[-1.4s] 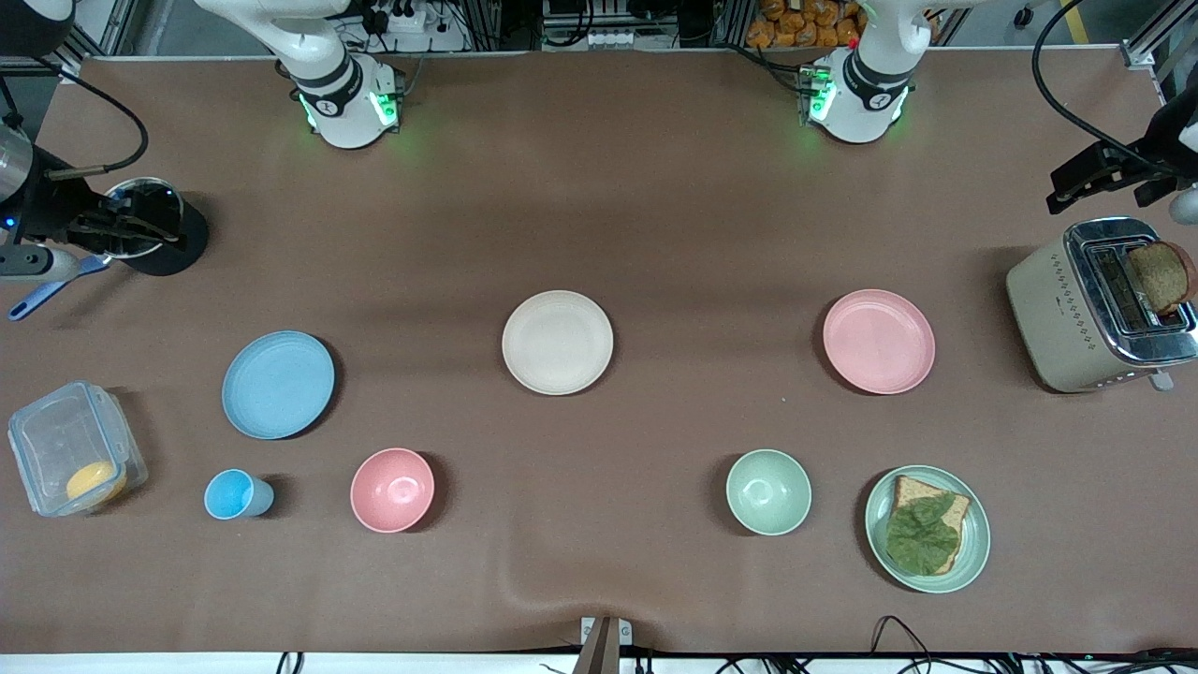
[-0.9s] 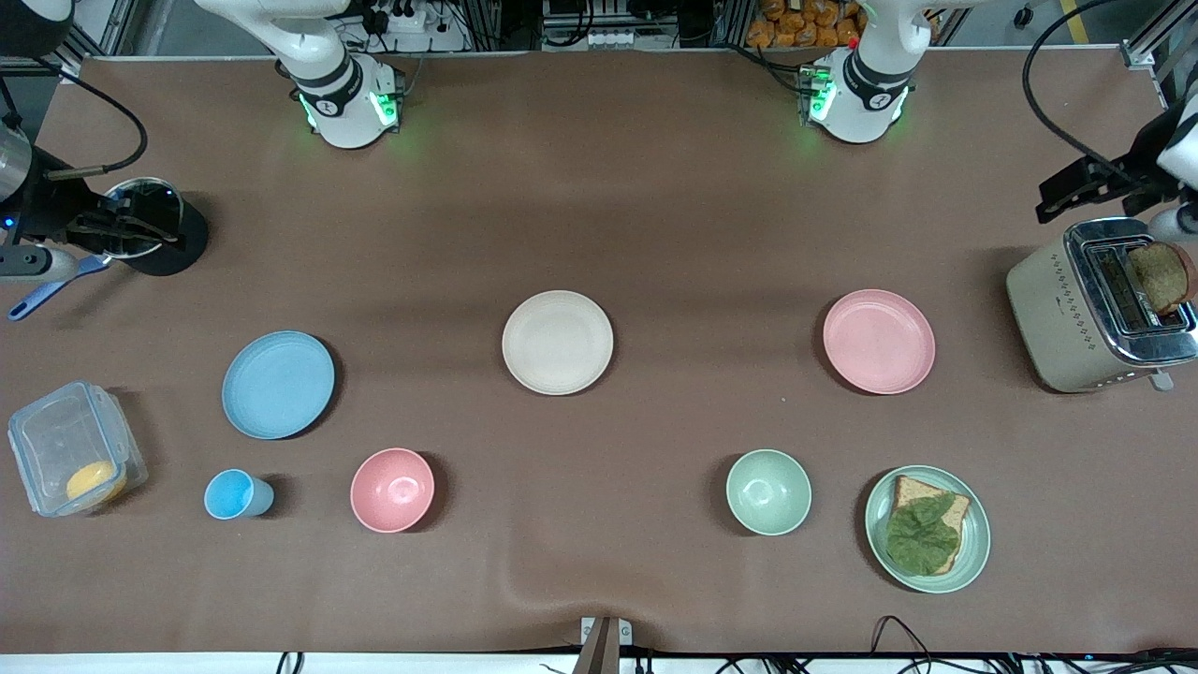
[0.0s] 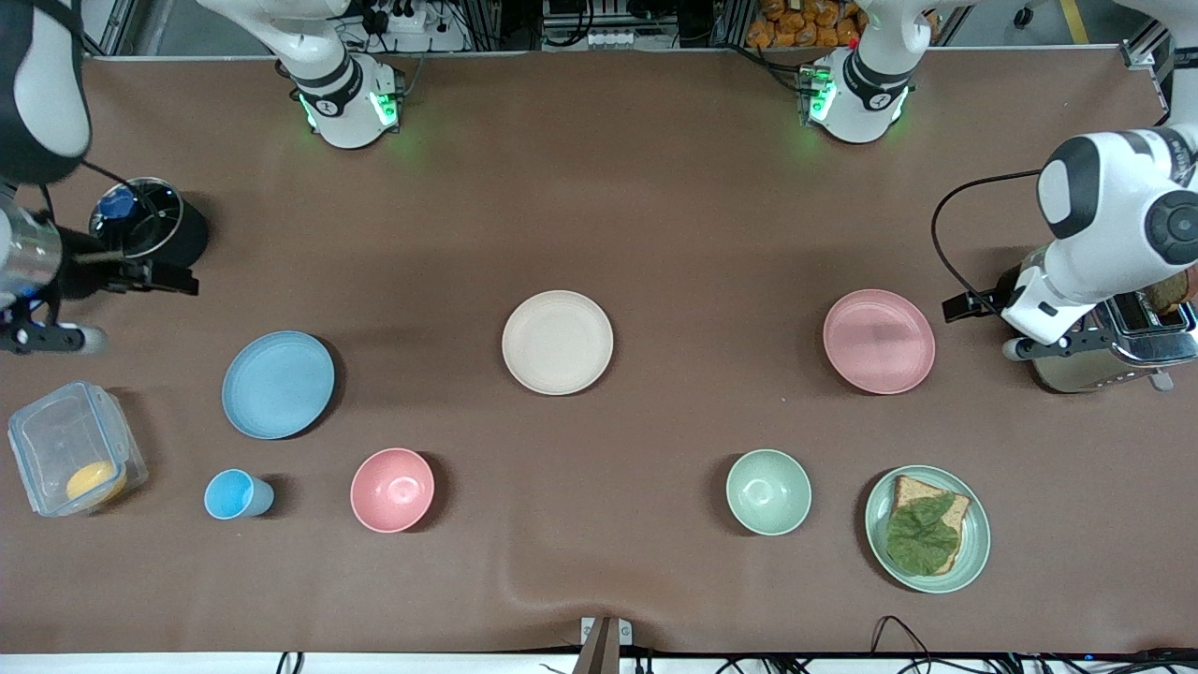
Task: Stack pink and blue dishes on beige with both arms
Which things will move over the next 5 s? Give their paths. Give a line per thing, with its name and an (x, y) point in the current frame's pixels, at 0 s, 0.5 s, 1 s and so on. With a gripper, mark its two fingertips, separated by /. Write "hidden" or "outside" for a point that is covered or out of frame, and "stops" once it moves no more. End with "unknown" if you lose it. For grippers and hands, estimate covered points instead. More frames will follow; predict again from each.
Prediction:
pink plate: (878, 341) (878, 341) (878, 341) (880, 341) (875, 342) (796, 329) (665, 306) (594, 322) (565, 334) (559, 337) (558, 340)
blue plate: (279, 384) (279, 384) (279, 384) (279, 384) (279, 384) (282, 384) (285, 384) (301, 364) (334, 338) (384, 321) (434, 320)
robot's left gripper: (949, 318)/(1003, 311) (919, 329)/(967, 322) (913, 341)/(954, 334) (916, 339)/(939, 336) (919, 338)/(925, 338) (849, 319)/(852, 319) (713, 290)/(716, 290) (633, 300)/(636, 299) (609, 312)/(611, 311) (600, 313)/(602, 312) (587, 337)/(618, 327)
robot's right gripper: (128, 286)/(193, 288) (161, 343)/(218, 345) (189, 371)/(237, 375) (209, 370)/(253, 373) (221, 372)/(256, 375) (237, 373)/(244, 373) (234, 374)/(237, 374) (248, 352)/(250, 353) (282, 326)/(284, 326) (333, 312)/(335, 312) (381, 309)/(383, 309)

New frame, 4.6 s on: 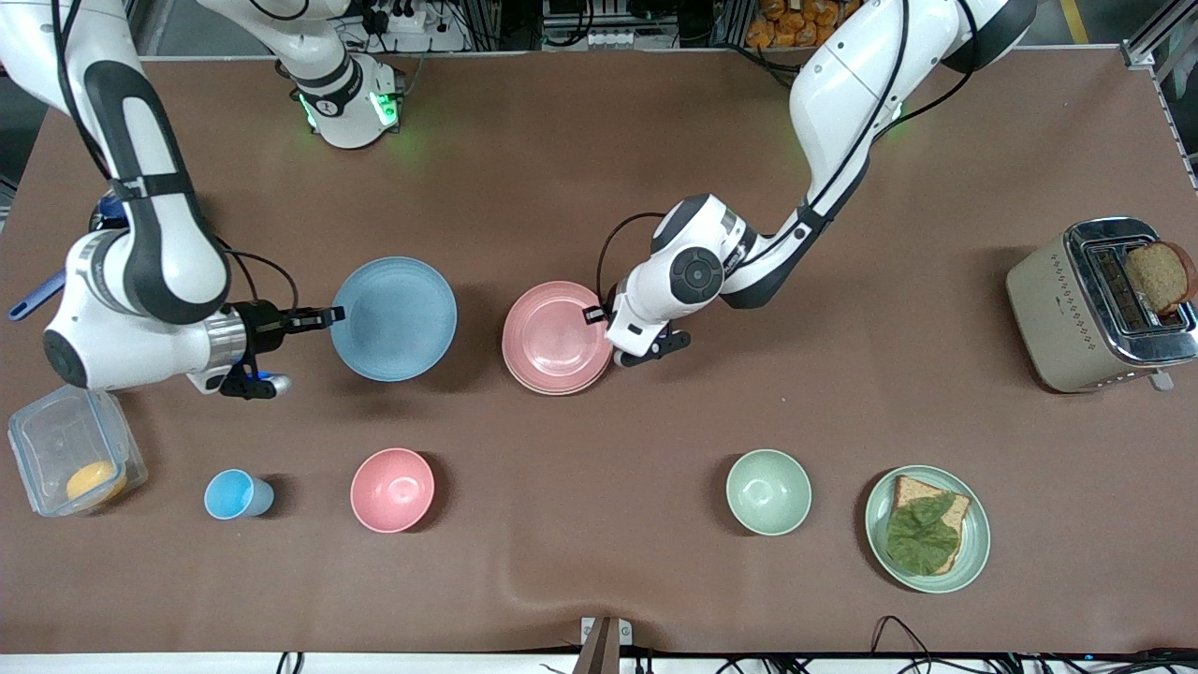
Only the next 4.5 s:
blue plate: (393, 318) (444, 321) (505, 330) (539, 334) (555, 336) stops
robot's left gripper: (598, 314)/(602, 313) (591, 344)/(628, 333) (742, 366)/(794, 341) (888, 310)/(955, 295) (944, 265)/(1022, 260) (973, 242)/(1052, 237) (977, 231)/(1056, 226) (975, 223)/(1053, 218) (979, 215)/(1058, 209) (984, 212)/(1063, 206)
robot's right gripper: (339, 312)/(341, 312) (392, 310)/(394, 310) (462, 310)/(465, 311) (491, 311)/(493, 312) (511, 310)/(514, 311) (494, 306)/(518, 315) (347, 312)/(389, 322) (178, 274)/(238, 269) (74, 254)/(151, 245) (67, 254)/(146, 247)

